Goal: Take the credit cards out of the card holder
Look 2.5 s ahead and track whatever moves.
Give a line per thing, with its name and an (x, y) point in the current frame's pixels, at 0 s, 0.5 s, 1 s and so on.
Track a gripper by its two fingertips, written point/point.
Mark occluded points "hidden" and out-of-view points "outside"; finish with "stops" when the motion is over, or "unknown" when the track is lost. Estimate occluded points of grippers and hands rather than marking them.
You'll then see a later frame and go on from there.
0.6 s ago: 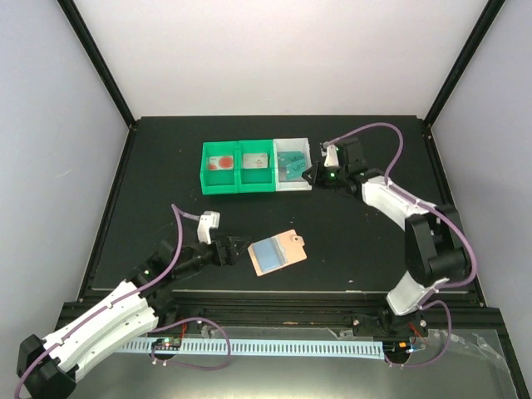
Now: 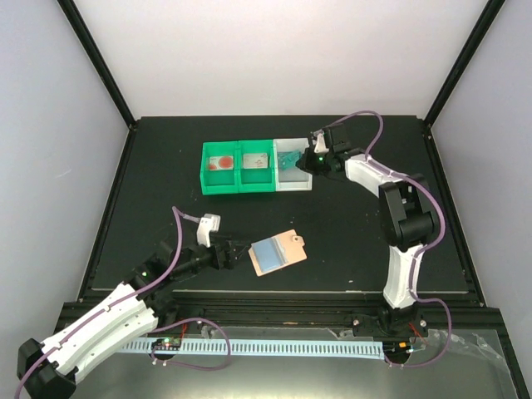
robot's left gripper: (231, 239)/(251, 245) (231, 239)/(250, 244) (230, 238)/(250, 244) (228, 239)/(249, 243) (215, 228)/(238, 229) (201, 212)/(228, 214)
robot's right gripper: (298, 164)/(298, 164) (296, 159)/(296, 159) (295, 156)/(298, 157) (295, 151)/(305, 156) (299, 158)/(321, 164) (316, 177)/(341, 178)

